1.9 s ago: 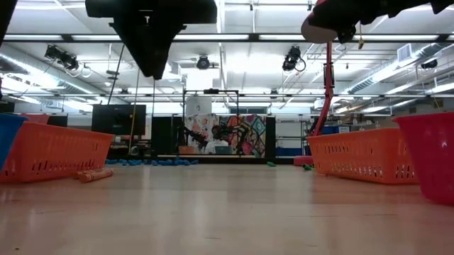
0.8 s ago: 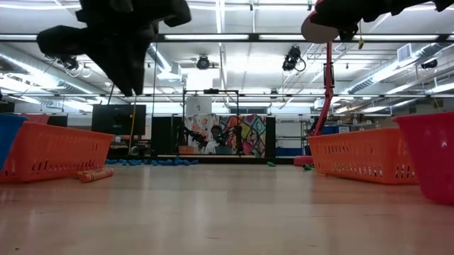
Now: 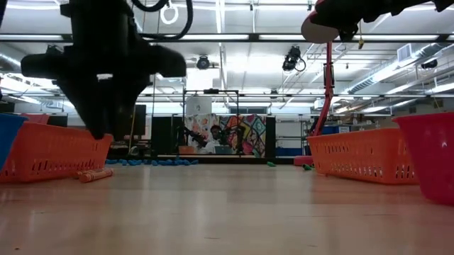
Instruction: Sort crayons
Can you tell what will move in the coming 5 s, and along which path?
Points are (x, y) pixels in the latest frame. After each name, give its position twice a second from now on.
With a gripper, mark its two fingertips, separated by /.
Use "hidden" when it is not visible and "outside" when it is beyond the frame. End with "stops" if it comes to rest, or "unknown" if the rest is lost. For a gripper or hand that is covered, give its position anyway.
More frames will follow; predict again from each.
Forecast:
orange crayon: (96, 176) (96, 176) (96, 176) (100, 176) (114, 176) (120, 176) (123, 176) (121, 176) (117, 175) (114, 167) (117, 124)
orange crayon: (92, 174) (92, 174) (92, 174) (94, 174) (105, 174) (109, 174) stops
orange crayon: (87, 173) (87, 173) (86, 173) (78, 174) (72, 174) (79, 174) (86, 174) stops
orange plastic basket: (51, 152) (38, 153) stops
robot's left gripper: (101, 139)/(119, 139) (68, 150)/(85, 155) (89, 157)/(109, 158) (93, 172)/(114, 173) (109, 170)/(128, 171) (117, 170)/(135, 171) (124, 169)/(143, 170) (119, 183)/(136, 183) (120, 185)/(130, 185) (124, 178)/(128, 178) (153, 140)/(157, 139)

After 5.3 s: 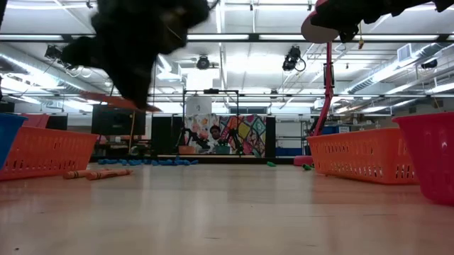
orange crayon: (119, 102) (51, 50) hidden hidden hidden hidden hidden hidden hidden hidden hidden
robot's left gripper: (138, 111)/(142, 110) outside outside outside (40, 107)/(54, 104) (105, 145)/(119, 147) (111, 176)/(122, 178) (110, 185)/(119, 187) (116, 181)/(118, 181) (118, 133)/(121, 132) outside

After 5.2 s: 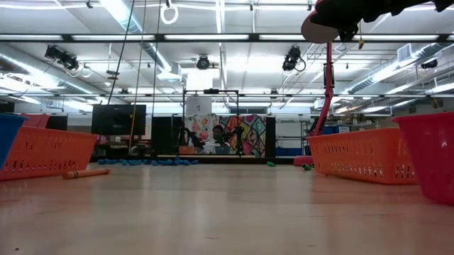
orange crayon: (87, 174) (87, 174) (87, 174) (87, 174) (87, 174) (87, 174) (82, 174) (83, 174) (88, 169) (94, 162) hidden
robot's left gripper: outside outside outside (85, 123)/(96, 120) (104, 150)/(115, 150) (90, 161)/(100, 163) (82, 179)/(93, 180) (81, 181)/(91, 182) (86, 182)/(87, 182) (111, 143)/(113, 142) (73, 72)/(75, 69)

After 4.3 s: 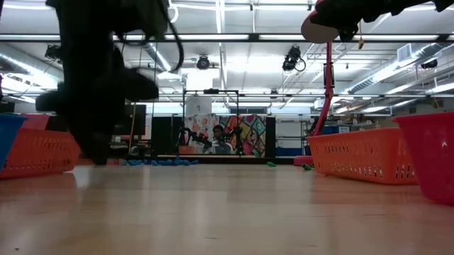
robot's left gripper: (95, 168)/(97, 168) (114, 100)/(116, 98) outside outside outside outside (94, 15)/(95, 14) (101, 41)/(101, 41) (96, 65)/(96, 65) (100, 58)/(100, 58) (100, 49)/(100, 49)
robot's right gripper: (315, 10)/(311, 19) (316, 12)/(311, 21) (316, 12)/(311, 21) (315, 10)/(311, 20) (315, 10)/(311, 20) (317, 10)/(312, 20) (343, 10)/(340, 16) (363, 16)/(362, 21) (349, 40)/(348, 45) (347, 42)/(346, 48) (346, 51)/(347, 55)

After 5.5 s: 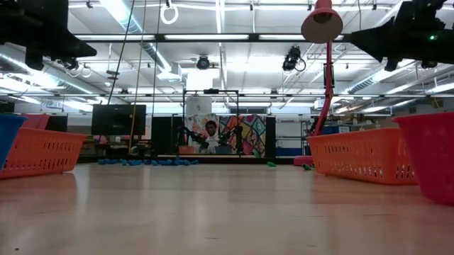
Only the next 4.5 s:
robot's left gripper: (97, 52)/(97, 52) (115, 47)/(115, 47) (156, 0)/outside (134, 9)/(134, 8) (124, 46)/(124, 45) (124, 55)/(124, 54) stops
robot's right gripper: (349, 37)/(350, 41) (349, 40)/(349, 46) (350, 39)/(350, 45) (350, 39)/(349, 45) (350, 39)/(350, 45) (344, 71)/(342, 77) stops

